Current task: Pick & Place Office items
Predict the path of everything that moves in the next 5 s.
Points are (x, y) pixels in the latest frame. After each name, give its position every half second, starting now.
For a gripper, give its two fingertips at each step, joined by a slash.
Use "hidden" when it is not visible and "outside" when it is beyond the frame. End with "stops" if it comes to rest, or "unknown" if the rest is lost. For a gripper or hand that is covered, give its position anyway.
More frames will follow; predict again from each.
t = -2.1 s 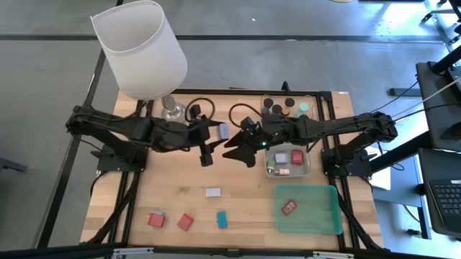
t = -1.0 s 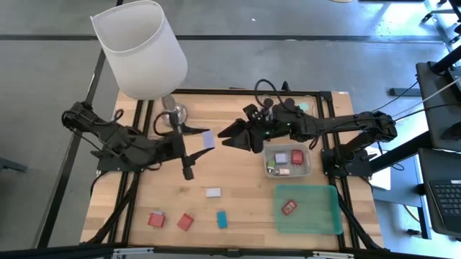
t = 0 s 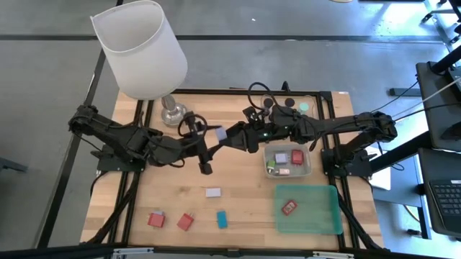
lavender charger block: (221, 135) (222, 133) (222, 133) (221, 133) (244, 134) (263, 135) hidden hidden hidden (272, 155) (272, 156)
robot's left gripper: (222, 126)/(226, 140) (222, 125)/(226, 139) (222, 125)/(226, 138) (221, 124)/(227, 140) (214, 124)/(222, 141) (209, 125)/(218, 141) (209, 124)/(217, 140) (209, 124)/(217, 140) (209, 124)/(218, 140) (207, 145)/(212, 161) (170, 167)/(181, 177)
robot's right gripper: (219, 141)/(218, 136) (218, 139)/(218, 134) (218, 139)/(219, 136) (218, 138)/(219, 135) (227, 135)/(231, 131) (266, 143)/(274, 138) (282, 163)/(293, 158) (276, 165)/(286, 162) (275, 163)/(287, 159) (273, 166)/(286, 160) (258, 153)/(266, 140)

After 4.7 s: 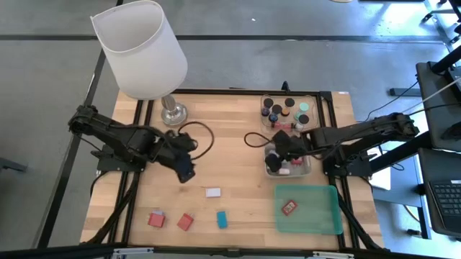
red plug charger: (156, 220) (156, 220) (156, 220) hidden hidden hidden hidden hidden hidden (171, 198) (181, 168)
robot's left gripper: (188, 151)/(195, 165) (165, 182)/(177, 190) (164, 198)/(162, 215) (164, 206)/(158, 222) (163, 211)/(157, 228) (160, 214)/(158, 230) (162, 214)/(158, 230) (163, 213)/(158, 230) (161, 215)/(157, 229) (165, 208)/(163, 219) (183, 162)/(186, 173)
robot's right gripper: (266, 162)/(277, 153) (257, 149)/(264, 133) (255, 137)/(263, 121) (254, 136)/(264, 122) (254, 136)/(264, 122) (254, 136)/(264, 123) (254, 136)/(264, 123) (254, 136)/(264, 123) (254, 136)/(264, 123) (254, 136)/(264, 123) (247, 133)/(257, 124)

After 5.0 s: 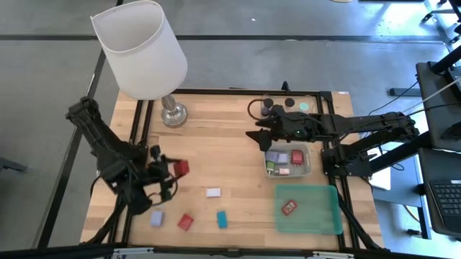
red plug charger: (181, 168) (192, 138) (221, 140) (225, 146) (226, 147) (227, 146) (237, 145) hidden hidden hidden hidden
robot's left gripper: (183, 162)/(186, 173) (192, 132)/(198, 142) (221, 134)/(225, 144) (226, 141)/(230, 151) (230, 142)/(232, 152) (230, 139)/(233, 153) (228, 140)/(232, 154) (221, 145)/(225, 159) stops
robot's right gripper: (247, 133)/(257, 124) (240, 131)/(243, 124) (222, 150)/(229, 147) (222, 147)/(231, 143) (223, 148)/(232, 144) (226, 146)/(230, 144) (233, 147)/(236, 145) (273, 153)/(277, 150) (290, 155)/(295, 152) stops

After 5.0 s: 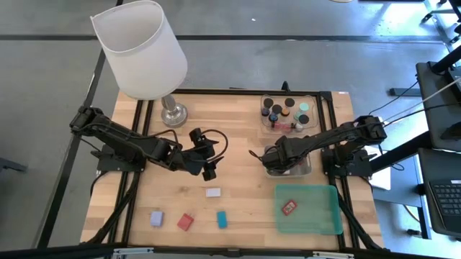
lavender charger block: (156, 218) (156, 218) (156, 218) (156, 218) (156, 218) (156, 218) hidden hidden hidden (205, 166) (205, 166)
robot's left gripper: (219, 143)/(224, 156) (219, 144)/(224, 158) (215, 162)/(218, 175) (182, 182)/(184, 195) (159, 189)/(167, 199) (147, 210)/(158, 215) (154, 217)/(165, 221) (157, 214)/(165, 218) (187, 183)/(193, 189) (210, 153)/(215, 163) (217, 151)/(221, 162)
robot's right gripper: (292, 158)/(298, 153) (287, 161)/(299, 152) (264, 155)/(275, 144) (243, 146)/(256, 135) (236, 149)/(249, 140) (235, 154)/(247, 143) (236, 156)/(247, 143) (235, 153)/(246, 140) (228, 155)/(239, 143) (221, 156)/(234, 149) (211, 164)/(222, 155)

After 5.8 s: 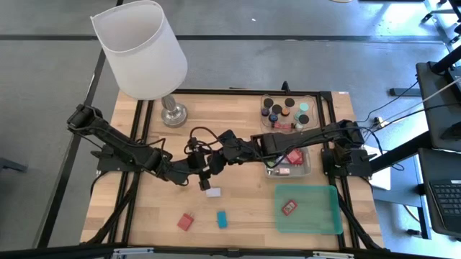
lavender charger block: (206, 165) hidden hidden hidden hidden hidden hidden hidden (301, 169) (297, 171) (284, 177)
white eraser: (213, 192) (213, 192) (213, 192) (213, 192) (213, 192) (213, 192) (213, 192) (213, 192) (213, 193) (214, 190) (213, 177)
grey plastic container: (287, 160) (287, 160) (287, 160) (287, 160) (287, 160) (287, 160) (287, 160) (287, 160) (287, 160) (285, 162) (276, 167)
robot's left gripper: (219, 153)/(222, 164) (218, 158)/(222, 173) (216, 161)/(220, 176) (215, 161)/(220, 175) (215, 161)/(220, 175) (213, 171)/(216, 185) (196, 191)/(198, 205) (206, 188)/(206, 203) (211, 186)/(212, 199) (211, 192)/(211, 199) (214, 173)/(217, 180)
robot's right gripper: (209, 162)/(213, 159) (221, 165)/(225, 161) (267, 159)/(272, 153) (282, 166)/(288, 162) (279, 166)/(285, 162) (277, 167)/(286, 161) (275, 167)/(287, 159) (270, 167)/(282, 159) (269, 167)/(280, 159) (266, 171)/(278, 162) (236, 183)/(244, 175)

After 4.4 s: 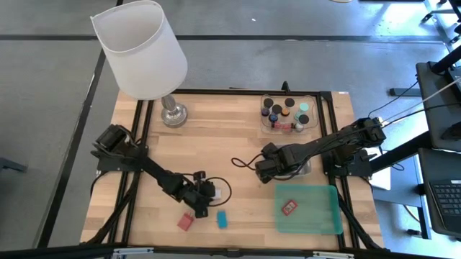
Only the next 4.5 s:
lavender charger block: (301, 169) (286, 176) (280, 178) stops
white eraser: (214, 194) (213, 180) (214, 170) (215, 168) (220, 164) (221, 165) (227, 169) hidden hidden hidden
grey plastic container: (287, 160) (277, 166) (273, 168) stops
robot's left gripper: (210, 192)/(211, 200) (215, 178)/(217, 185) (214, 168)/(216, 175) (214, 166)/(216, 173) (219, 162)/(221, 170) (220, 161)/(222, 169) (218, 171)/(221, 183) (212, 182)/(215, 193) (212, 182)/(216, 193) (212, 187)/(215, 197)
robot's right gripper: (268, 168)/(279, 159) (245, 182)/(254, 173) (224, 184)/(231, 176) (218, 170)/(226, 165) (217, 168)/(225, 163) (220, 166)/(222, 165) (229, 171)/(230, 169) (276, 207)/(277, 204) (304, 217)/(306, 214) (307, 213)/(310, 209)

